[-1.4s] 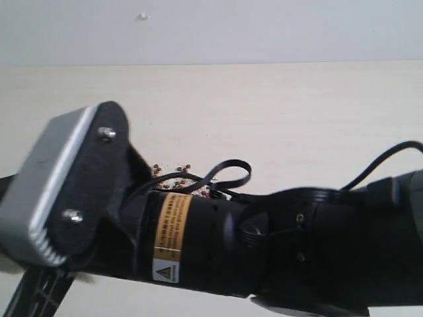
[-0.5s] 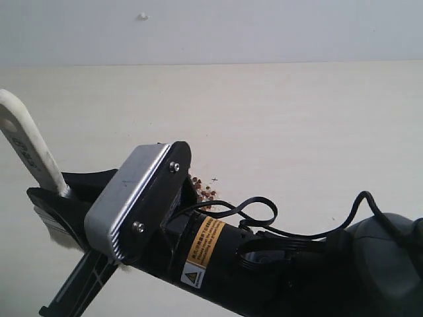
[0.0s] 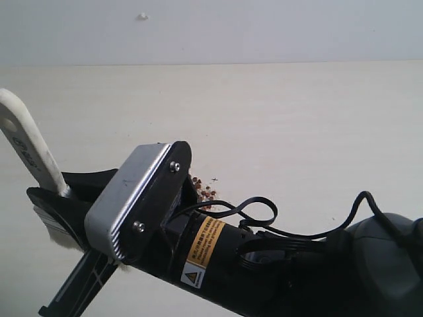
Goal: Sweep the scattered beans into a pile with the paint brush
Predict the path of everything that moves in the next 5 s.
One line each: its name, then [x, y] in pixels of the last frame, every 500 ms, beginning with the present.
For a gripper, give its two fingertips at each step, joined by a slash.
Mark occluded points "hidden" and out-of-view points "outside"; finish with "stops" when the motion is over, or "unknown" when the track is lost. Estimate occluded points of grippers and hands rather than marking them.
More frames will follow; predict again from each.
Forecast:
white paint brush: [61, 192] [64, 188] [68, 184] [70, 182] [71, 182] [78, 183] [75, 173] [68, 165] [81, 170] [103, 177] [127, 174]
robot's right gripper: [29, 196]/[42, 182] [29, 196]/[42, 182] [35, 189]/[48, 176] [41, 185]/[54, 173] [41, 185]/[54, 173] [44, 181]/[57, 170] [43, 175]/[56, 168] [71, 137]/[83, 137] [81, 144]/[93, 145] [97, 156]/[107, 157] [125, 156]/[135, 158]

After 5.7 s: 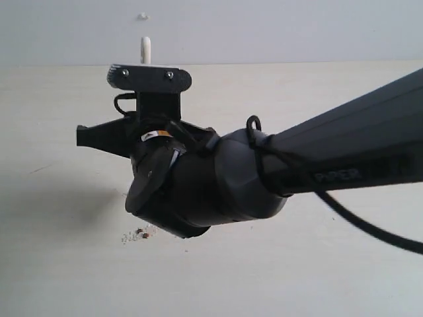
white paint brush: [141, 129] [116, 135] [105, 156] [94, 177] [91, 185] [123, 170] [120, 154] [97, 159] [82, 203] [48, 206] [89, 193]
robot's right gripper: [135, 116]/[146, 117] [106, 120]/[117, 121] [137, 127]/[146, 127] [84, 155]/[95, 153] [76, 180]/[87, 177] [115, 161]/[125, 158] [116, 134]/[127, 131] [77, 177]/[89, 172] [53, 208]/[61, 197] outside [66, 222]/[68, 206]

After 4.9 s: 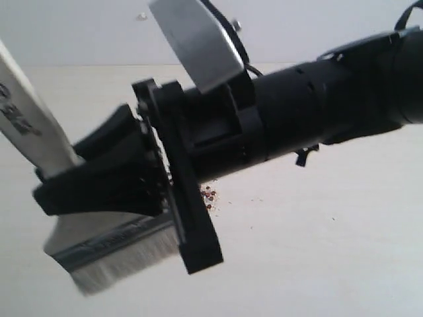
white paint brush: [79, 185] [129, 228] [129, 187] [129, 147] [129, 127] hidden hidden [118, 121] [136, 127] [148, 125] [144, 112]
robot's right gripper: [34, 203]/[37, 185] [103, 239]/[106, 229] [103, 213]/[107, 205] [112, 154]/[118, 150] [106, 123]/[115, 119] [94, 45]/[106, 44] [94, 95]/[106, 94] [110, 110]/[121, 110] [129, 123]/[139, 123] [154, 115]/[164, 116] [114, 93]/[125, 95]

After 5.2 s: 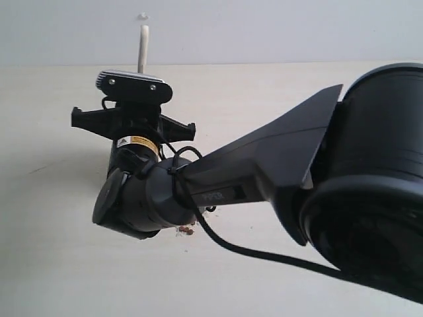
white paint brush: [139, 106] [165, 122] [160, 112] [127, 129] [143, 144] [152, 131] [182, 131] [220, 134] [227, 143] [206, 146] [187, 139]
robot's right gripper: [135, 96]/[145, 97] [163, 115]/[172, 116] [165, 89]/[174, 91] [116, 119]/[126, 120] [143, 134]/[152, 134] [151, 127]/[161, 127] [178, 47]/[189, 43] [229, 107]/[239, 105] [221, 133]/[230, 130] [204, 132]/[213, 129] [177, 129]/[187, 126]

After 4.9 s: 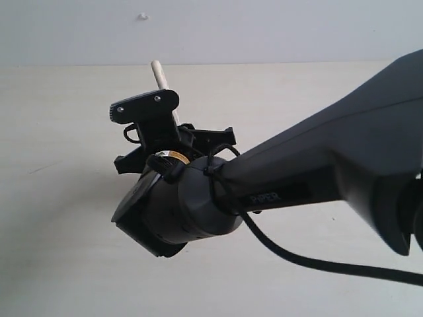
white paint brush: [183, 142] [198, 138] [195, 150] [190, 160] [187, 168] [185, 172] hidden hidden [159, 197] [160, 205] [159, 196]
robot's right gripper: [176, 132]/[185, 129] [213, 111]/[222, 109] [187, 143]/[196, 139] [212, 132]/[220, 127] [192, 167]/[201, 163] [168, 151]/[177, 149] [128, 73]/[139, 67] [61, 165]/[65, 153] [130, 194]/[132, 187] [133, 204]/[135, 198] [134, 194]/[137, 189]

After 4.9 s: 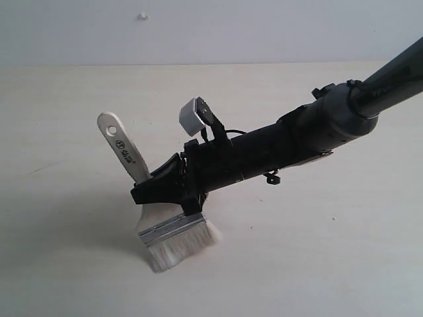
white paint brush: [159, 199] [160, 185] [153, 167] [142, 134] [129, 89] [142, 63] [169, 93] [171, 110] [171, 117] [157, 131] [154, 121]
robot's right gripper: [133, 198]/[135, 192] [137, 184]/[140, 179] [135, 169]/[138, 163] [117, 131]/[121, 126] [101, 128]/[105, 121] [128, 58]/[130, 52] [153, 92]/[154, 87] [156, 113]/[157, 109] [152, 121]/[153, 117] [139, 136]/[140, 132] [136, 123]/[137, 118]

